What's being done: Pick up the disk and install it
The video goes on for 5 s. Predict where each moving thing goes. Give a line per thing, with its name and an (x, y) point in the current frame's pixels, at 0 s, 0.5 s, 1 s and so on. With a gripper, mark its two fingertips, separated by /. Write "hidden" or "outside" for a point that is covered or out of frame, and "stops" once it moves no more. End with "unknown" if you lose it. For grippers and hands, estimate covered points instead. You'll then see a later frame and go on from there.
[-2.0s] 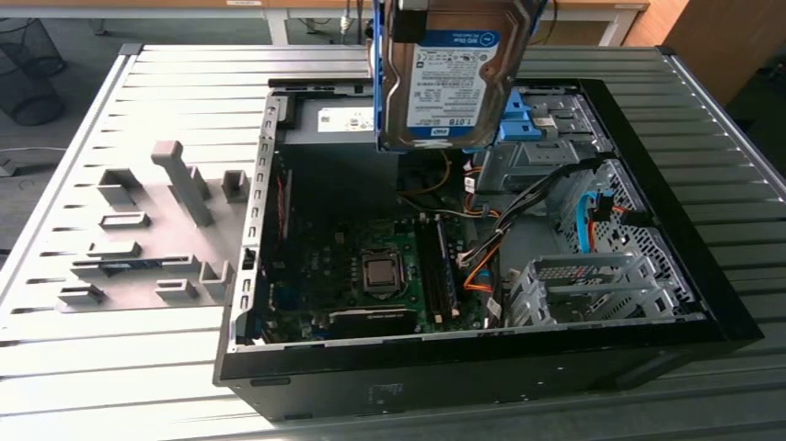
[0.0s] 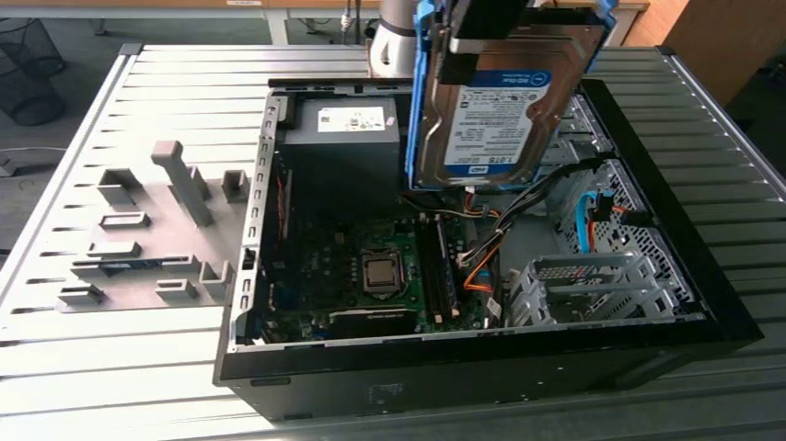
hard disk in blue caddy: (495, 102) (504, 111) (513, 121) (523, 131) (534, 142) (545, 153) (556, 163) (569, 170) (582, 177) (594, 184) (607, 191)
gripper: (458, 56)/(465, 80) (463, 64)/(470, 88) (467, 79)/(475, 104) (478, 86)/(487, 112) (495, 91)/(505, 117) (501, 115)/(511, 143) (518, 122)/(529, 150) (544, 126)/(556, 154) (556, 134)/(569, 161) (563, 141)/(577, 168) (576, 146)/(589, 173)

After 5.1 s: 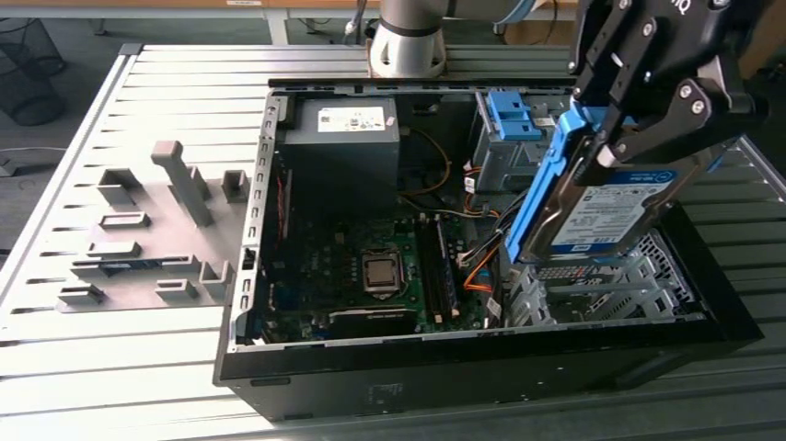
hard disk in blue caddy: (609, 192) (619, 194) (627, 197) (633, 199) (634, 204) (633, 209) (633, 212) (635, 214) (635, 216) stops
gripper: (579, 147)/(593, 174) (594, 150)/(608, 177) (596, 151)/(611, 178) (605, 155)/(620, 181) (607, 160)/(622, 187) (608, 166)/(623, 193) (607, 169)/(622, 196) (607, 172)/(622, 199) (607, 173)/(623, 200) stops

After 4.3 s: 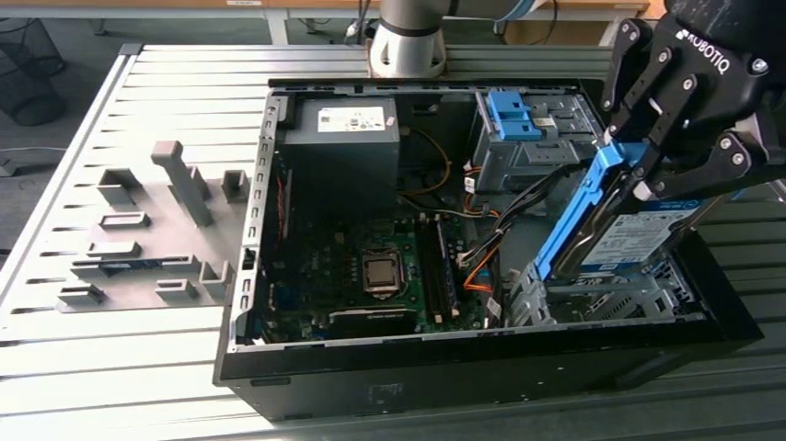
hard disk in blue caddy: (635, 217) (633, 220) (631, 223) (629, 226) (626, 229) (622, 234) (617, 239) (612, 245) (608, 250) (604, 254) (601, 257)
gripper: (609, 175)/(624, 201) (610, 177)/(624, 204) (609, 179)/(623, 206) (606, 183)/(620, 210) (602, 190)/(616, 216) (597, 197)/(610, 223) (592, 204)/(605, 230) (588, 211)/(600, 236) (584, 217)/(596, 242) (580, 223)/(591, 248) (576, 228)/(587, 253)

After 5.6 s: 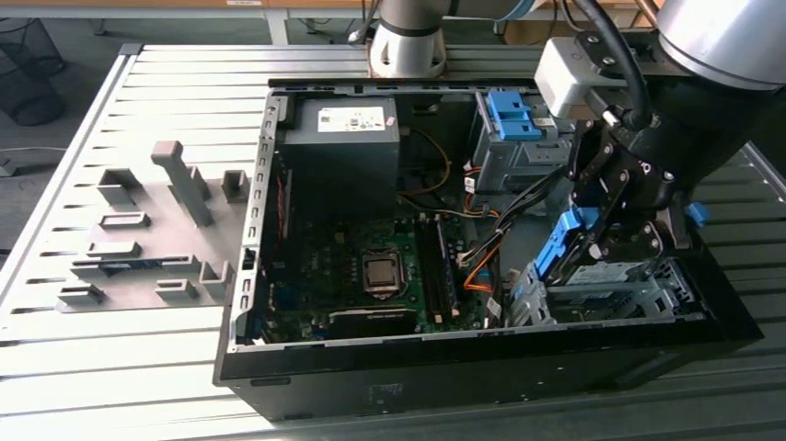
hard disk in blue caddy: (601, 257) (581, 281) (574, 290) stops
gripper: (576, 229)/(587, 254) (575, 228)/(587, 256) (571, 232)/(584, 263) (570, 240)/(579, 262) (574, 250)/(575, 252) (574, 250)/(574, 251) (574, 250)/(574, 251) (574, 250)/(574, 251) (574, 250)/(574, 251) (577, 250)/(578, 251) (595, 249)/(596, 250)

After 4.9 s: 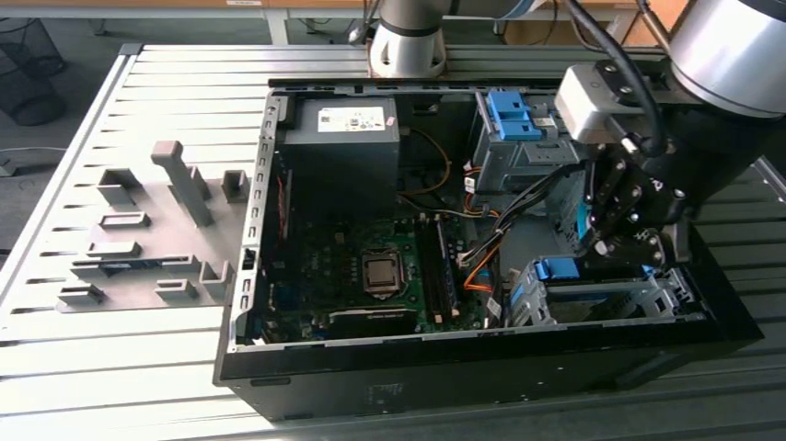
gripper: (591, 250)/(592, 250) (610, 248)/(610, 249) (613, 247)/(613, 247) (616, 242)/(616, 242) (621, 237)/(622, 238) (624, 228)/(624, 228) (623, 221)/(623, 221) (623, 218)/(623, 218) (629, 217)/(629, 217) stops

